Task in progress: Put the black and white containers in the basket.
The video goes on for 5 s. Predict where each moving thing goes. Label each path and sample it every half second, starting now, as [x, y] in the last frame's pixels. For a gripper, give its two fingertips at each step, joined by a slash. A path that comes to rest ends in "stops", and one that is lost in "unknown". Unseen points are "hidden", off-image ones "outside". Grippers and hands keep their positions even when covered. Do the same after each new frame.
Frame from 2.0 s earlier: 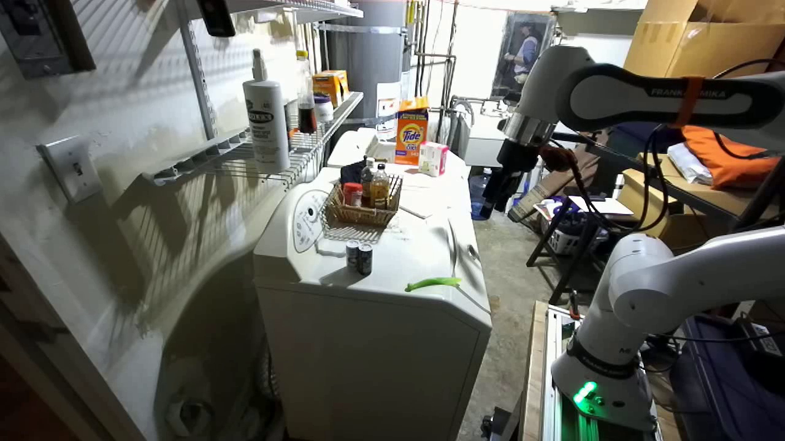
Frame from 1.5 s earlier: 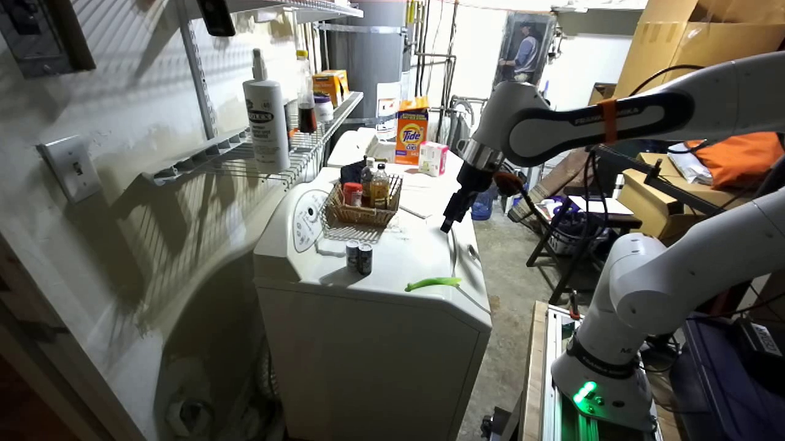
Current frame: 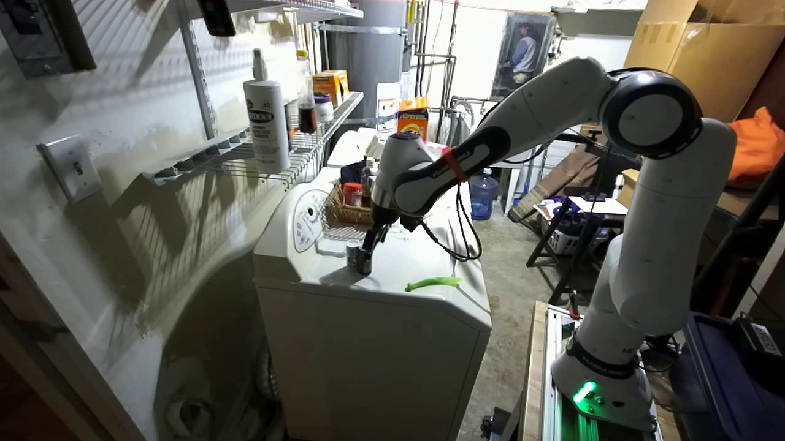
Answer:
black container: [364, 260] [364, 260] [364, 259] [374, 248] [402, 208] [424, 174] [423, 174] [417, 167] [411, 161] [406, 162] [401, 168]
gripper: [380, 241]/[368, 257] [373, 244]/[361, 259] [367, 248]/[361, 256] [375, 237]/[368, 244] [408, 194]/[400, 199] [431, 164]/[423, 167] [430, 164]/[421, 167] [430, 151]/[422, 152] [416, 150]/[408, 151] [413, 158]/[405, 159] [413, 158]/[405, 159]

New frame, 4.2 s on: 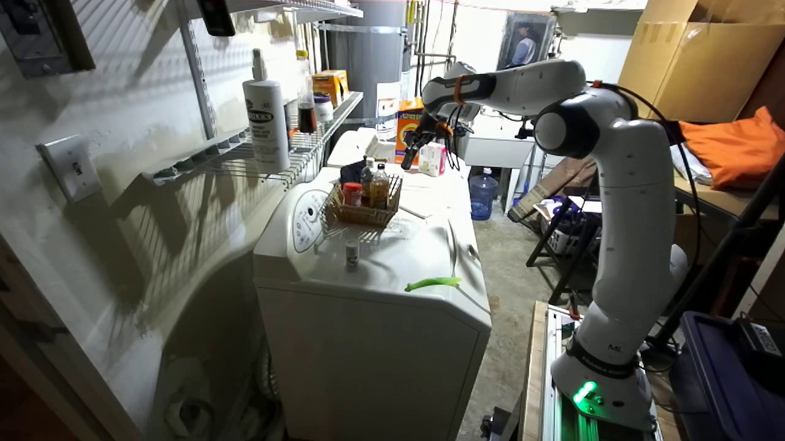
black container: [408, 158] [404, 164] [399, 170] [395, 175] [393, 179] [391, 180] [390, 181] [388, 183] [387, 186] stops
gripper: [415, 152]/[408, 153] [413, 158]/[405, 159] [411, 161]/[404, 162] [399, 170]/[394, 172] [396, 177]/[392, 180] [394, 178]/[390, 182] [388, 181]/[386, 185] [386, 181]/[383, 186] [388, 177]/[383, 184] [397, 167]/[387, 173] [412, 150]/[399, 157]

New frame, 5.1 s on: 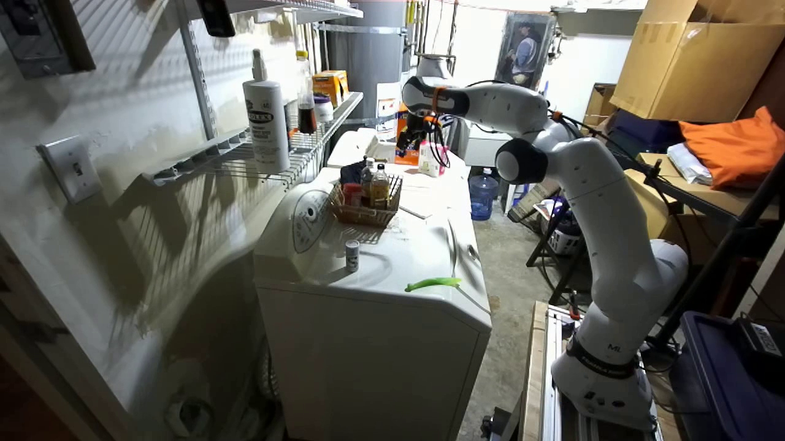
gripper: [416, 150]/[402, 157] [425, 157]/[413, 161] [426, 167]/[419, 171] [427, 166]/[419, 173] [394, 178]/[386, 194] [365, 198]/[357, 217] [365, 202]/[357, 221] [359, 223]/[350, 241] [361, 232]/[352, 250] [360, 237]/[353, 252] [356, 237]/[349, 251]

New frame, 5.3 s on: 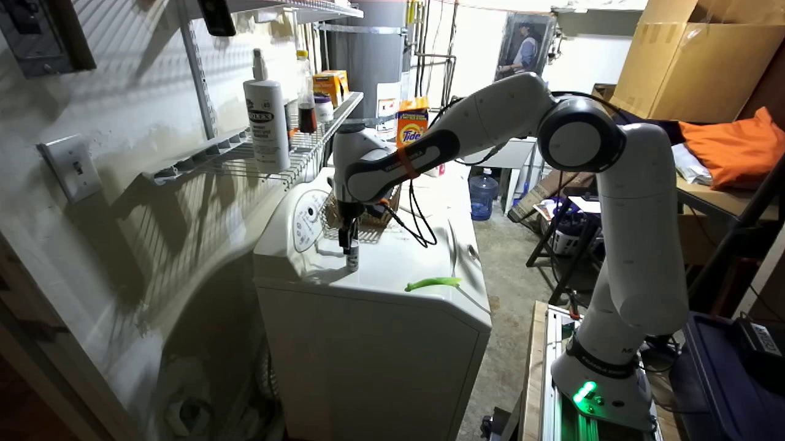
white container: [352, 256] [353, 257] [354, 258] [368, 238] [400, 209] [418, 184] [423, 171] [420, 167] [413, 162] [405, 163] [399, 171]
gripper: [354, 239]/[347, 253] [354, 245]/[349, 255] [356, 247]/[352, 255] [369, 226]/[365, 234] [403, 198]/[398, 204] [428, 173]/[422, 180] [427, 162]/[420, 169] [426, 161]/[419, 168] [420, 153]/[413, 157] [414, 153]/[407, 156] [408, 164]/[401, 166]

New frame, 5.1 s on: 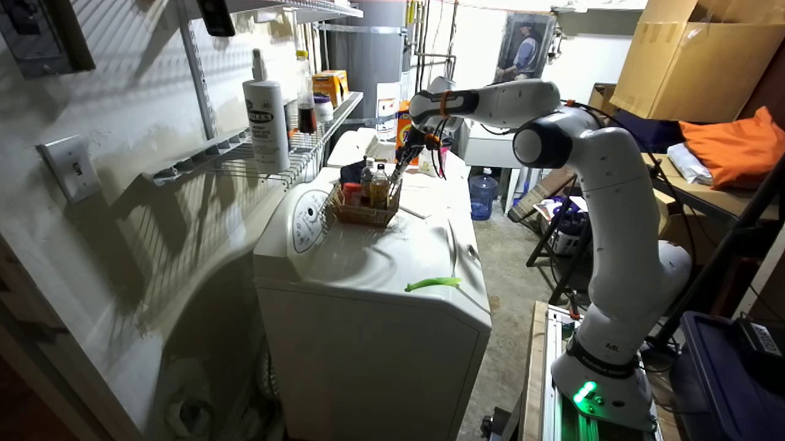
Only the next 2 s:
gripper: [405, 167]/[399, 169] [399, 176]/[393, 177] [398, 181]/[392, 183] [401, 178]/[389, 181] [411, 168]/[397, 173]

